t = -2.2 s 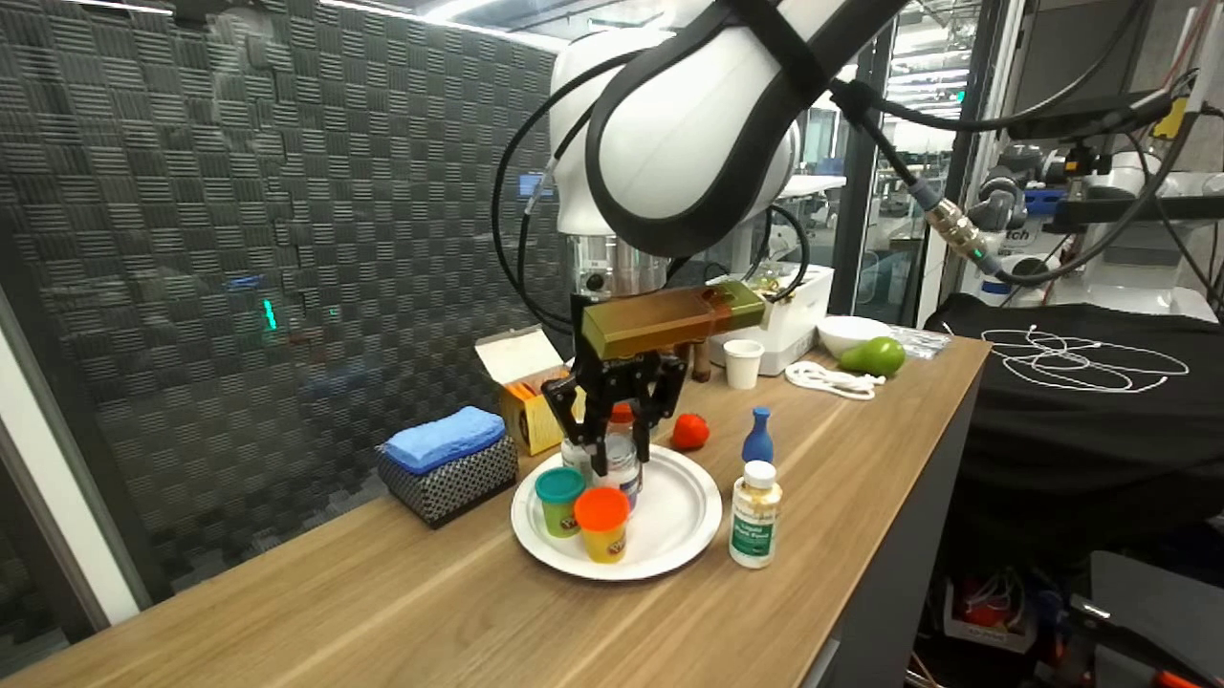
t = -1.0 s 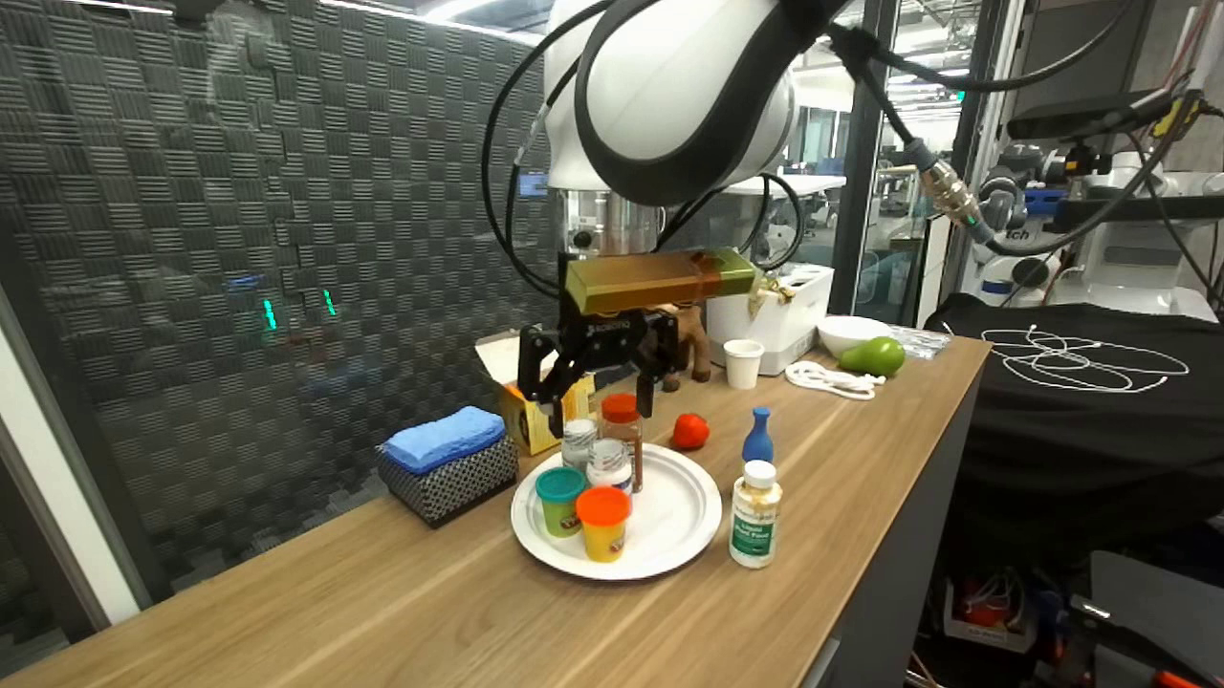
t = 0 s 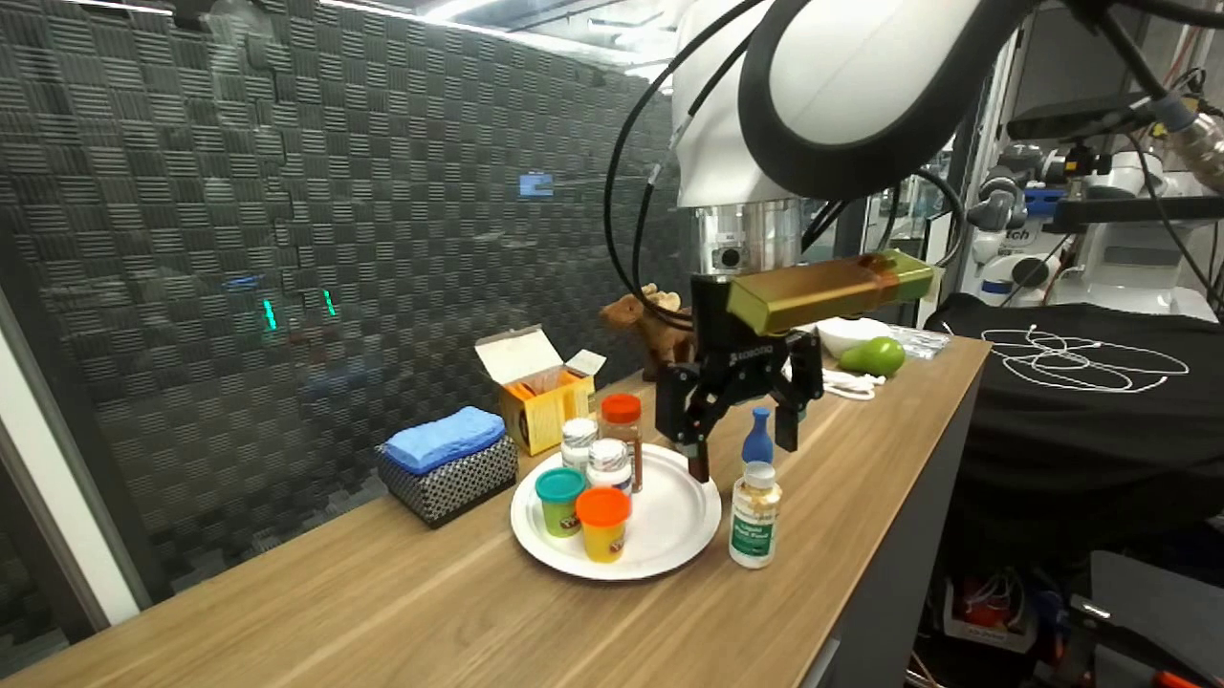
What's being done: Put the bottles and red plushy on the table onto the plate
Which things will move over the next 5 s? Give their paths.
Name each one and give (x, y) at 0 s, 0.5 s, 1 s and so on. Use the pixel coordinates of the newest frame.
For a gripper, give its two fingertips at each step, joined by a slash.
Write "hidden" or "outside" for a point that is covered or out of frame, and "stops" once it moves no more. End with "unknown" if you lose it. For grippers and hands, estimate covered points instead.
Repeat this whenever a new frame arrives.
white bottle with green label: (753, 516) (753, 516) (748, 518) (736, 512) (706, 472) (673, 457) (656, 462) (658, 477) (656, 497) (654, 506) (641, 502)
gripper: (783, 449)/(703, 478) (790, 462)/(718, 490) (763, 480)/(736, 489) (754, 474)/(727, 480) (723, 432)/(696, 436) (687, 423)/(662, 427) (670, 428)/(646, 433) (670, 438)/(646, 443) (669, 459)/(644, 466) (665, 466)/(640, 474) (645, 464)/(621, 472)

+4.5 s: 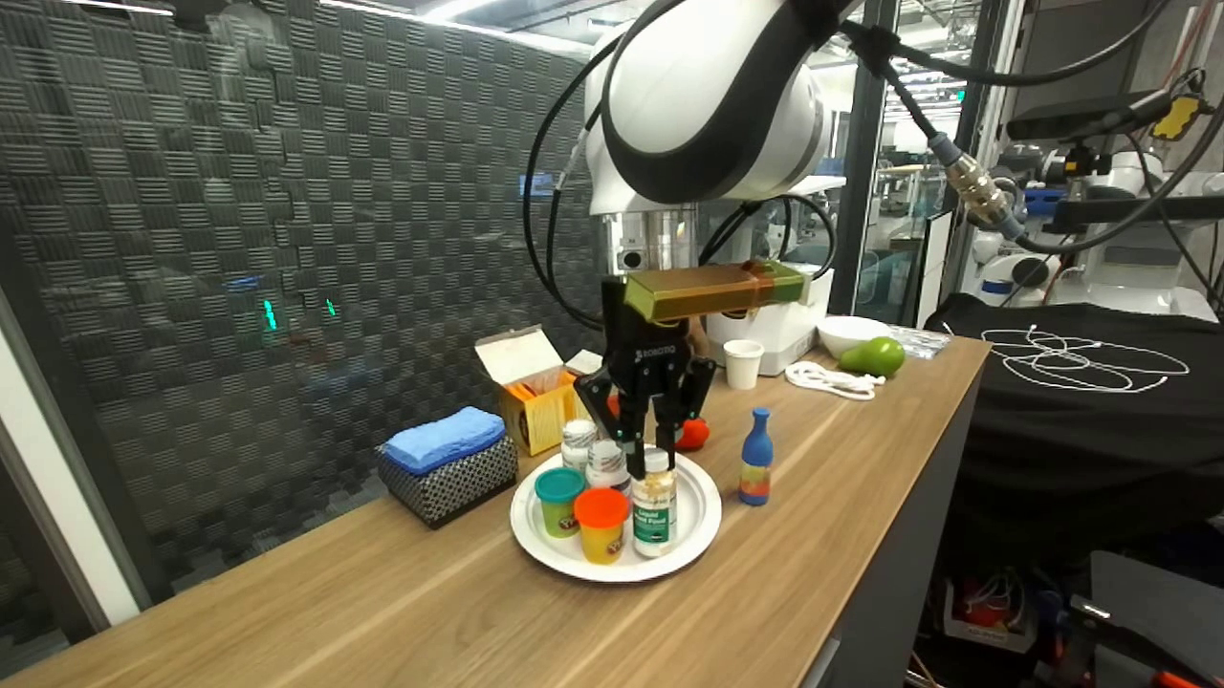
gripper: (664, 466)/(639, 474) (645, 463)/(621, 472) (650, 467)/(617, 482) (665, 414)/(596, 441) (717, 352)/(651, 366) (732, 361)/(666, 371) (728, 365)/(663, 374) (732, 392)/(670, 397) (734, 425)/(671, 430) (714, 435)/(665, 434) (705, 430)/(671, 428)

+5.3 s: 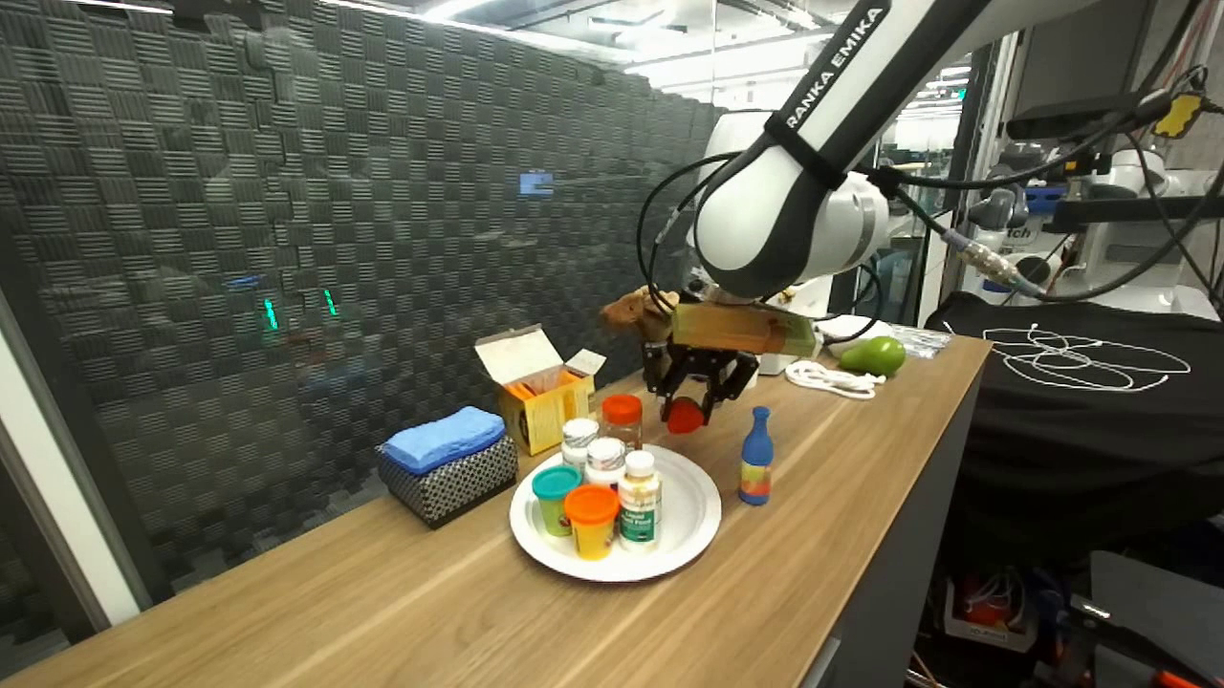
red plush ball: (683, 415) (683, 445) (676, 468) (669, 478) stops
gripper: (702, 423)/(667, 421) (709, 463)/(671, 465) (704, 462)/(657, 465) (717, 440)/(647, 442) (737, 387)/(670, 388) (778, 375)/(704, 388) (787, 378)/(708, 395) (797, 387)/(720, 402) (793, 406)/(721, 416) (768, 421)/(741, 424) (757, 423)/(741, 425)

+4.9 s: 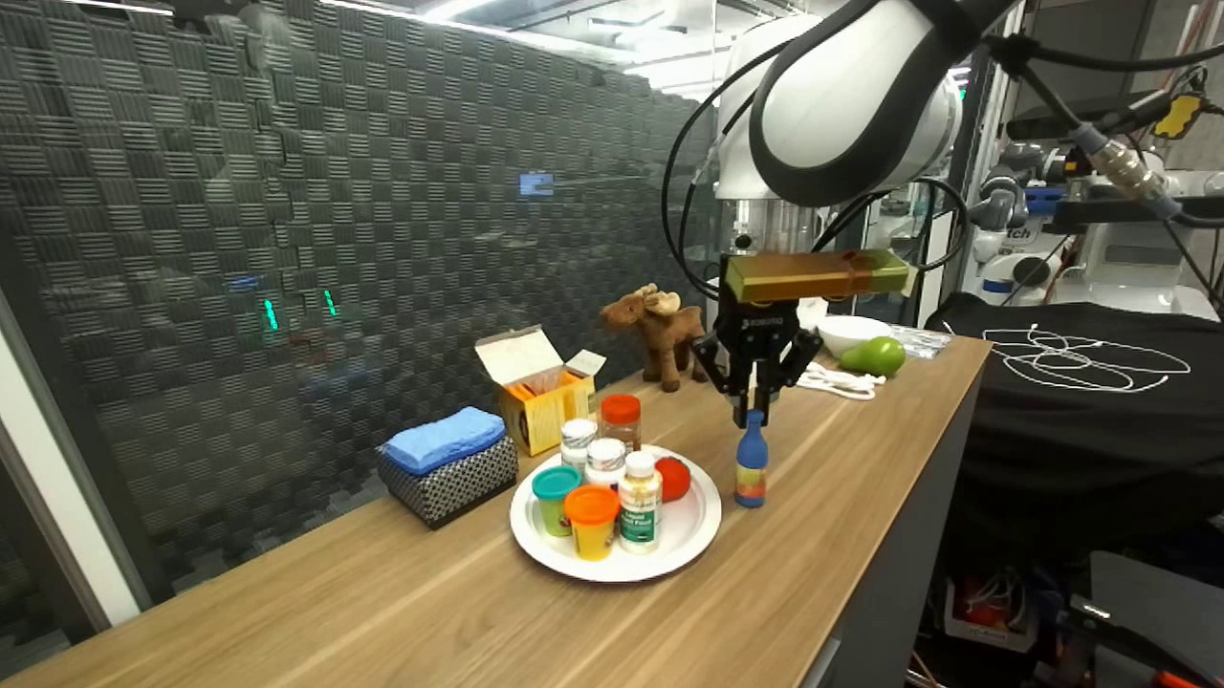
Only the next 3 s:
blue toy bottle: (750, 464) (724, 458) (699, 456) (678, 477) (665, 484) stops
gripper: (759, 423)/(743, 425) (729, 406)/(713, 409) (707, 412)/(690, 415) (685, 433)/(669, 435) (666, 441)/(650, 444) (684, 434)/(626, 444) (740, 391)/(657, 408)

